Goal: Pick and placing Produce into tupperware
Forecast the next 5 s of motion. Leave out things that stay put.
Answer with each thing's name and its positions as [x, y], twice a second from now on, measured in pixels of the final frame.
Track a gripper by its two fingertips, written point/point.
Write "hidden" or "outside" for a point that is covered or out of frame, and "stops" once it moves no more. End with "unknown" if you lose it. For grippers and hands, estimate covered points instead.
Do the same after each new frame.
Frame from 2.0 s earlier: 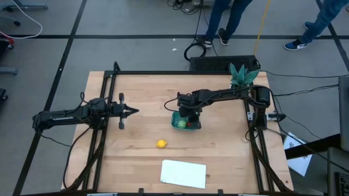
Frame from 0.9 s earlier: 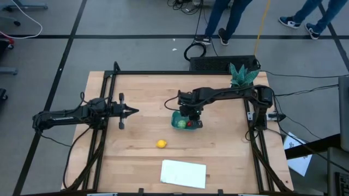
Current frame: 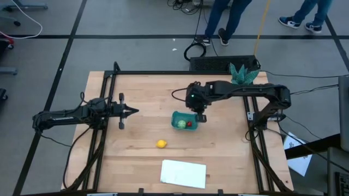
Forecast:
robot's right gripper: [192, 110]/[192, 110] [194, 112]/[194, 112] [197, 120]/[197, 120] [203, 113]/[203, 113] [210, 107]/[210, 107] [214, 111]/[214, 111] [216, 115]/[216, 115] stops

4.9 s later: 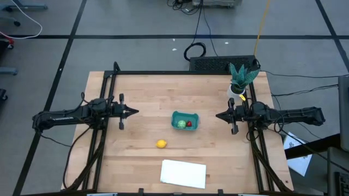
robot's left gripper: [139, 111]/[139, 112] [139, 112]/[139, 112] [139, 112]/[139, 112] [143, 119]/[143, 119] [147, 120]/[147, 121] [151, 124]/[151, 124] [156, 132]/[156, 132] [156, 135]/[156, 135] [157, 134]/[157, 134] [158, 135]/[158, 135] [160, 135]/[160, 135]

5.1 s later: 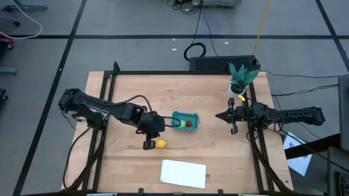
robot's left gripper: [160, 135]/[160, 136] [160, 133]/[159, 133] [160, 132]/[159, 135] [160, 128]/[158, 141] [163, 130]/[161, 142] [161, 132]/[161, 144] [160, 135]/[161, 146] [162, 135]/[163, 147] [162, 138]/[163, 149] stops

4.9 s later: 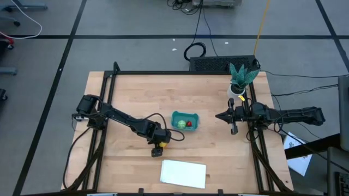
yellow lemon: [162, 143] [162, 143] [161, 143] [158, 135] [154, 125] [150, 115] [150, 108] [149, 101] [162, 105] [173, 102] [181, 105]
robot's left gripper: [162, 138]/[162, 150] [163, 141]/[163, 148] [162, 141]/[161, 148] [161, 133]/[160, 141] [156, 123]/[156, 131] [152, 112]/[152, 119] [147, 101]/[147, 109] [152, 98]/[153, 106] [165, 103]/[165, 111] [175, 99]/[175, 107] [184, 103]/[183, 110]

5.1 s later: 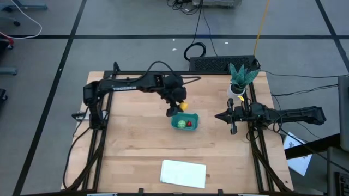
yellow lemon: [182, 106] [183, 109] [182, 111] [185, 114] [184, 116] [183, 118] [184, 118] stops
robot's left gripper: [184, 104]/[183, 111] [185, 107]/[183, 114] [183, 110]/[181, 116] [187, 113]/[184, 119] [186, 114]/[183, 120] [185, 116]/[182, 122] [186, 117]/[183, 123] stops

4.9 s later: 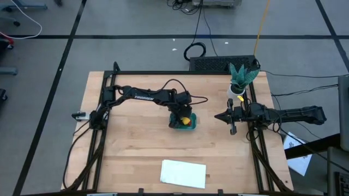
robot's left gripper: [187, 118]/[184, 125] [187, 118]/[184, 124] [187, 118]/[184, 125] [187, 117]/[183, 126] [187, 115]/[183, 123] [188, 111]/[184, 120] [185, 115]/[185, 115] [182, 110]/[182, 111] [173, 97]/[173, 98] [158, 100]/[158, 101] [145, 103]/[145, 104]

